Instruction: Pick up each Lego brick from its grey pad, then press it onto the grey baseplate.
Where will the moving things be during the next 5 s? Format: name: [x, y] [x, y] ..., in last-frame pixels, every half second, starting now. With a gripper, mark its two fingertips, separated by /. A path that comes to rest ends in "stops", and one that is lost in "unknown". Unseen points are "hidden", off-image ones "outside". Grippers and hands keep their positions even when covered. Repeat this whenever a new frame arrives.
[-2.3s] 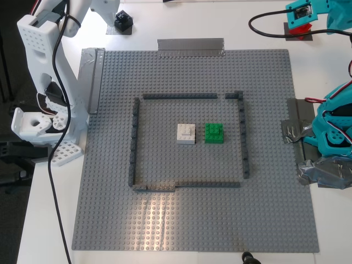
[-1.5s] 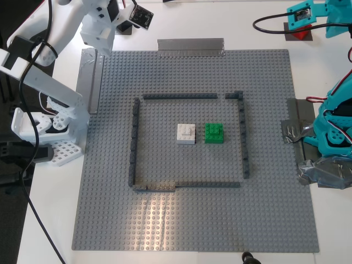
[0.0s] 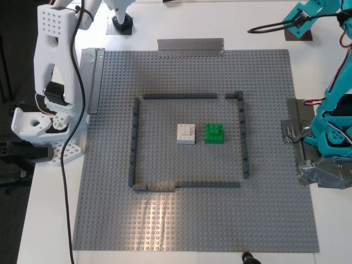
robot's left gripper: [312, 16]/[312, 16] [309, 23]/[306, 20] [308, 24]/[303, 21] [306, 32]/[301, 29] [306, 30]/[301, 26] [300, 37]/[294, 34] [298, 29]/[293, 26] [305, 23]/[296, 17] [308, 21]/[299, 14] [307, 25]/[298, 18] [307, 27]/[298, 20]
robot's right gripper: [122, 23]/[117, 13] [127, 20]/[122, 10] [129, 20]/[124, 11] [127, 19]/[122, 10] [127, 20]/[122, 11] [124, 27]/[119, 18] [124, 25]/[120, 17] [125, 21]/[121, 13] [128, 18]/[124, 11] [125, 16]/[121, 9] [125, 19]/[121, 12]

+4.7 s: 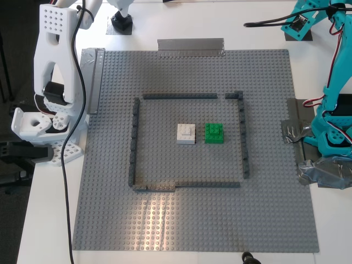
black Lego brick: [122, 21] [122, 21] [123, 21] [123, 21] [127, 12] [136, 21] hidden [152, 127] [156, 129] [162, 133] [167, 136]
red Lego brick: hidden hidden [304, 29] [309, 28] hidden [246, 74] [240, 110] [235, 122] [233, 122] [233, 124] [233, 125]
robot's left gripper: [307, 25]/[298, 18] [308, 27]/[299, 20] [308, 27]/[305, 24] [312, 26]/[309, 23] [272, 33]/[268, 31] [252, 68]/[247, 67] [250, 116]/[244, 116] [239, 125]/[233, 125] [235, 123]/[230, 124] stops
robot's right gripper: [125, 16]/[121, 9] [125, 19]/[121, 12] [124, 20]/[122, 16] [124, 21]/[122, 18] [127, 12]/[127, 7] [136, 21]/[137, 16] [137, 67]/[142, 64] [139, 118]/[145, 118] [161, 129]/[166, 129] [159, 134]/[165, 134] [162, 135]/[168, 135]

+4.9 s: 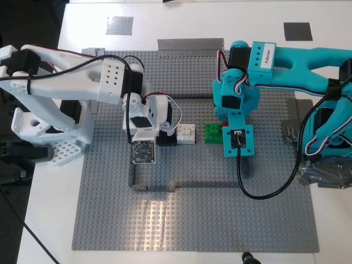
robot's left gripper: [233, 123]/[228, 123] [239, 126]/[233, 127] [236, 126]/[230, 126] [235, 128]/[230, 128] [235, 128]/[230, 129] [233, 129]/[228, 129] [233, 129]/[228, 129] [230, 128]/[225, 128] [231, 130]/[226, 130] [232, 127]/[226, 127] [233, 128]/[225, 128]
robot's right gripper: [161, 135]/[167, 135] [164, 135]/[169, 135] [163, 133]/[169, 133] [163, 135]/[172, 135] [161, 134]/[172, 134] [166, 113]/[168, 112] [159, 102]/[159, 101] [156, 77]/[157, 77] [136, 48]/[136, 48] [123, 26]/[123, 26] [110, 20]/[110, 20]

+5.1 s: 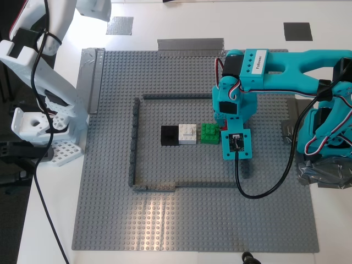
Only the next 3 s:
robot's left gripper: [234, 128]/[225, 128] [234, 119]/[224, 119] [286, 13]/[286, 13] [321, 16]/[321, 16] [318, 15]/[318, 15] [320, 28]/[320, 28] [319, 30]/[319, 30]
robot's right gripper: [110, 19]/[110, 19] [107, 19]/[107, 19] [105, 24]/[105, 24] [112, 11]/[112, 11] [109, 25]/[109, 24] [105, 30]/[106, 30] [102, 29]/[102, 29]

